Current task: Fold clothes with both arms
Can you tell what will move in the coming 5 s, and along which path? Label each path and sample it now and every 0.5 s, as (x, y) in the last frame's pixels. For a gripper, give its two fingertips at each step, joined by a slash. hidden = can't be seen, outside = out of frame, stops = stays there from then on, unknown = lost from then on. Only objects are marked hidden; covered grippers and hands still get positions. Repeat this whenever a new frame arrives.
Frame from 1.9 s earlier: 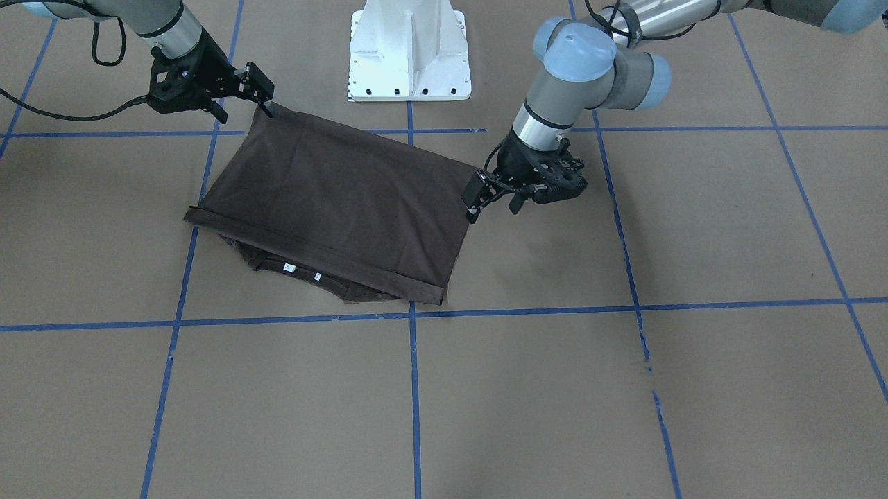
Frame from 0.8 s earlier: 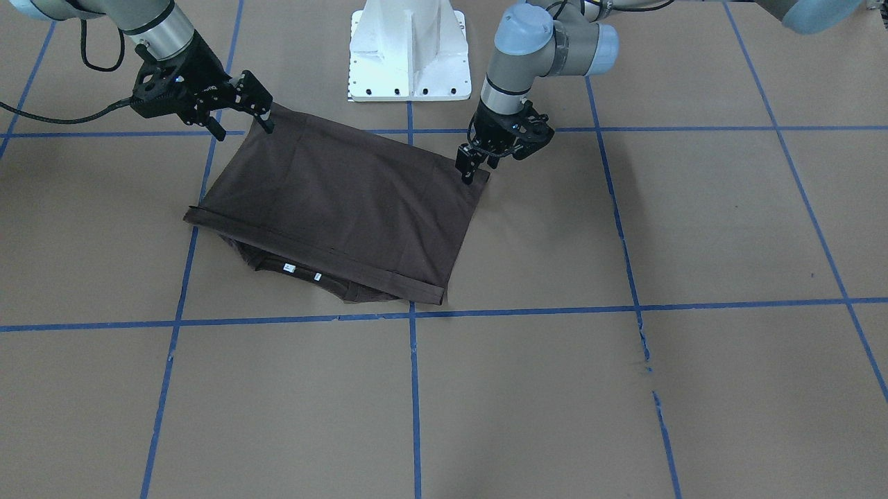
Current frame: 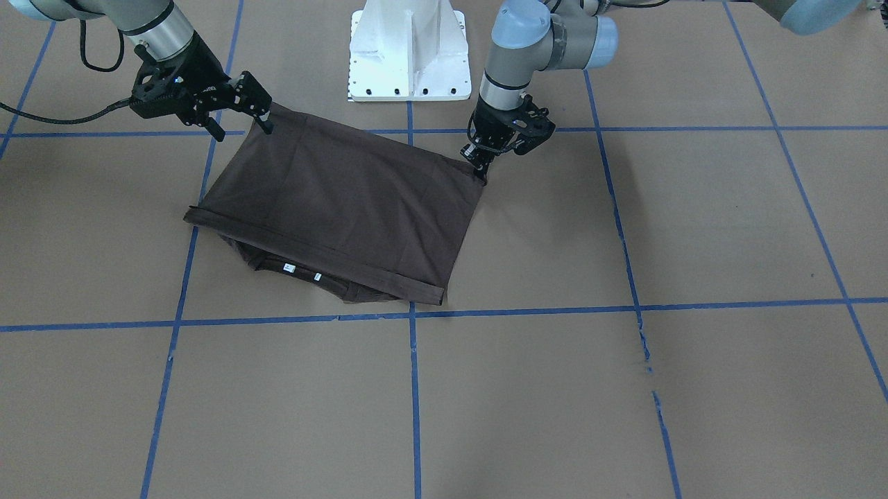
dark brown T-shirt: (340, 207) (365, 228) (391, 249) (405, 266) (407, 278) stops
robot's left gripper: (479, 177)/(478, 177) (493, 188)/(492, 189) (529, 264)/(528, 264) (515, 361)/(514, 361) (499, 389)/(497, 390) (534, 391)/(493, 398) (562, 327)/(508, 333) (575, 283)/(521, 285) stops
robot's right gripper: (269, 133)/(225, 140) (269, 134)/(224, 140) (268, 137)/(223, 143) (266, 141)/(222, 147) (267, 147)/(222, 152) (277, 156)/(233, 161) (317, 177)/(270, 177) (355, 172)/(309, 169) (355, 167)/(310, 163) (347, 169)/(303, 163) (340, 167)/(296, 160)

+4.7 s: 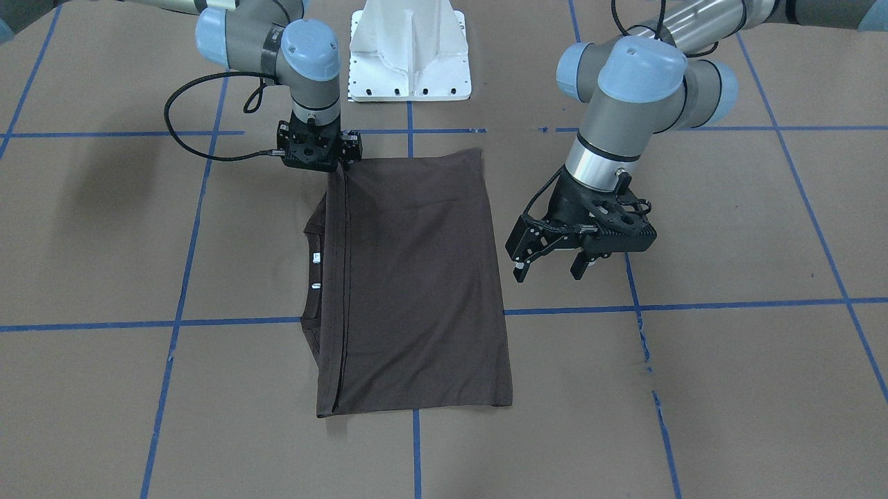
robot's left gripper: (572, 279)/(519, 280) (571, 279)/(519, 281) (570, 279)/(517, 280) (570, 279)/(517, 280) (566, 274)/(514, 275) (559, 264)/(507, 263) (522, 223)/(480, 228) (492, 164)/(459, 175) (488, 151)/(458, 165) (483, 149)/(457, 162) (480, 146)/(456, 159)
robot's right gripper: (343, 167)/(299, 161) (336, 169)/(291, 162) (315, 176)/(270, 167) (318, 178)/(271, 172) (330, 192)/(280, 190) (340, 213)/(290, 214) (351, 193)/(302, 194) (361, 171)/(313, 171) stops

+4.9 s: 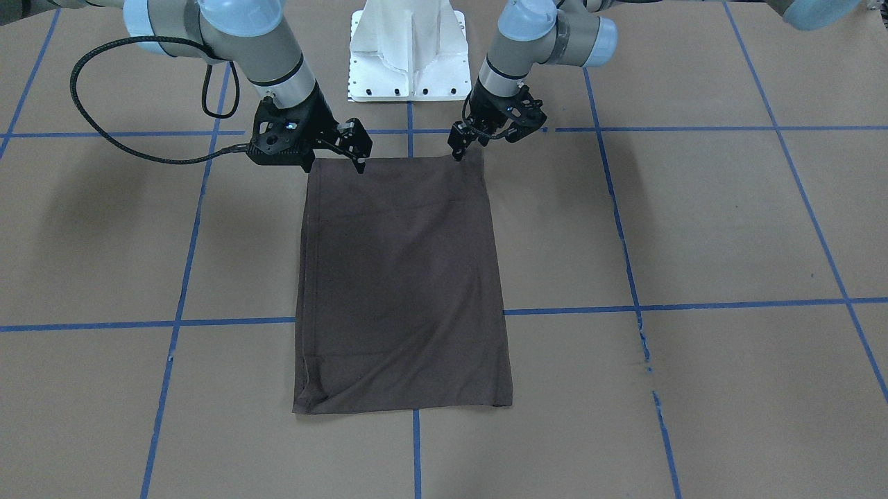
dark brown T-shirt: (402, 286) (402, 286) (402, 285) (404, 282) (406, 278) (407, 276) (407, 276) (407, 276) (406, 275) (404, 271) (402, 267)
robot's left gripper: (480, 147)/(456, 159) (478, 150)/(459, 160) (468, 156)/(468, 156) (467, 142)/(466, 142) (465, 134)/(465, 134) stops
robot's right gripper: (360, 171)/(311, 170) (360, 170)/(312, 170) (360, 170)/(311, 170) (358, 170)/(310, 168) (370, 158)/(327, 150) (370, 156)/(332, 144) (349, 166)/(313, 150) (344, 168)/(308, 151) (343, 168)/(310, 152) (339, 164)/(323, 157) (338, 159)/(337, 159)

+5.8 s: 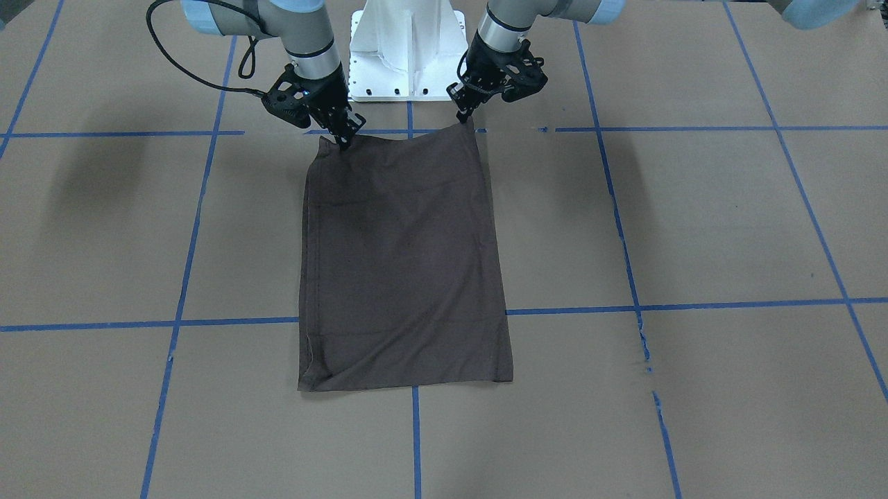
dark brown T-shirt: (402, 262) (411, 233) (415, 239) (415, 267) (414, 277) (412, 285) stops
robot's left gripper: (460, 99)/(459, 99) (459, 74)/(458, 75) (469, 129)/(468, 130) (484, 206)/(484, 206) (498, 292)/(496, 293) (547, 339)/(509, 353) (637, 342)/(588, 348) (863, 351)/(792, 338) outside outside outside
robot's right gripper: (344, 132)/(343, 132) (347, 117)/(346, 117) (341, 171)/(340, 171) (346, 246)/(345, 246) (361, 325)/(357, 322) (356, 367)/(328, 344) (238, 387)/(193, 363) (44, 332)/outside outside outside outside

